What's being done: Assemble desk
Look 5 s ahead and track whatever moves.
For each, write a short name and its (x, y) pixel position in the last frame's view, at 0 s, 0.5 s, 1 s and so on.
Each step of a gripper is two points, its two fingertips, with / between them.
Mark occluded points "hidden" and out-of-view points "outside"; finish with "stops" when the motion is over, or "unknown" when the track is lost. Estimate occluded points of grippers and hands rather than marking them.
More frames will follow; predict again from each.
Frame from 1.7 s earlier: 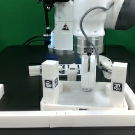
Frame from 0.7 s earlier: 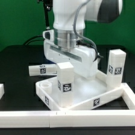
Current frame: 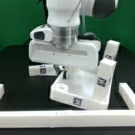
white desk top with two attached legs: (84, 84) (83, 82) (82, 80) (71, 76) (62, 75) (63, 78) (68, 82) (74, 84) (91, 88) (88, 94) (83, 92)
gripper: (62, 77)/(64, 77) (55, 83)/(57, 83) (53, 82)/(54, 81) (50, 87)/(51, 85) (58, 91)/(58, 89) (64, 94)/(64, 92) (64, 98)/(64, 96) (72, 100)/(72, 98) (88, 105)/(88, 103) (87, 107)/(88, 104) (83, 100)/(85, 82)

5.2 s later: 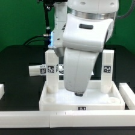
white desk leg: hidden hidden hidden (72, 72) (72, 72) (72, 72) (72, 72) (72, 72) (72, 72) (72, 71) (70, 62)
gripper: (79, 91)/(85, 75) (74, 87)/(85, 72) (70, 63)/(90, 56) (66, 42)/(91, 41) (69, 35)/(93, 38) (62, 42)/(83, 43) (66, 46)/(87, 47) (64, 70)/(84, 71) (62, 71)/(80, 72) (66, 74)/(84, 76) (70, 72)/(78, 72)

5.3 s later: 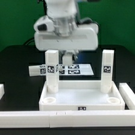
white desk leg: (69, 57) (64, 54) (44, 57) (23, 60) (10, 73) (11, 74) (12, 74) (12, 74) (12, 74) (13, 74) (12, 62)
gripper: (61, 56)/(70, 56) (59, 57)/(67, 57) (26, 59)/(34, 57) (18, 64)/(26, 62) (4, 75)/(12, 74) (2, 75)/(18, 72) (2, 71)/(20, 68) outside/(17, 71) (2, 76)/(20, 75) (6, 76)/(17, 75) (5, 63)/(13, 62)

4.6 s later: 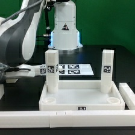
white desk leg: (14, 74) (11, 58) (12, 53) (13, 48) (27, 39) (43, 36) (60, 43) (84, 55) (108, 67) (111, 70) (113, 73)
gripper: (8, 76)/(16, 75) (5, 59)/(14, 58) (5, 57)/(14, 55) (5, 41)/(16, 38) (16, 30)/(28, 28) (35, 23)/(48, 22) (72, 33)/(85, 31) (91, 44)/(103, 42) (102, 53)/(115, 52) (111, 58)/(123, 58) (113, 60)/(125, 59)

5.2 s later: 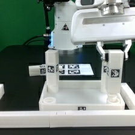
white desk top with two attached legs: (81, 92) (81, 92) (82, 92) (82, 92) (81, 92) (81, 91) (81, 91) (83, 92) (86, 94) (89, 95) (89, 95)
white desk leg: (115, 74) (115, 75) (116, 76) (117, 78) (116, 80) (116, 82) (116, 82) (118, 82) (121, 83) (124, 84) (125, 84)
gripper: (110, 60)/(122, 59) (111, 61)/(123, 60) (110, 58)/(122, 58) (111, 63)/(123, 63) (111, 67)/(123, 67) (106, 65)/(129, 64) (108, 64)/outside (106, 68)/(130, 67) (112, 68)/(125, 68) (119, 68)/(127, 70) (121, 68)/(130, 71)

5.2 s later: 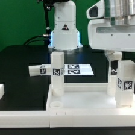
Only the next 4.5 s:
gripper: (118, 68)/outside (113, 69)/outside (115, 71)/outside (121, 70)/(133, 71) (124, 69)/(132, 72) (129, 71)/(130, 74) (124, 68)/outside (116, 69)/outside (121, 70)/(134, 73) (120, 69)/(126, 73)

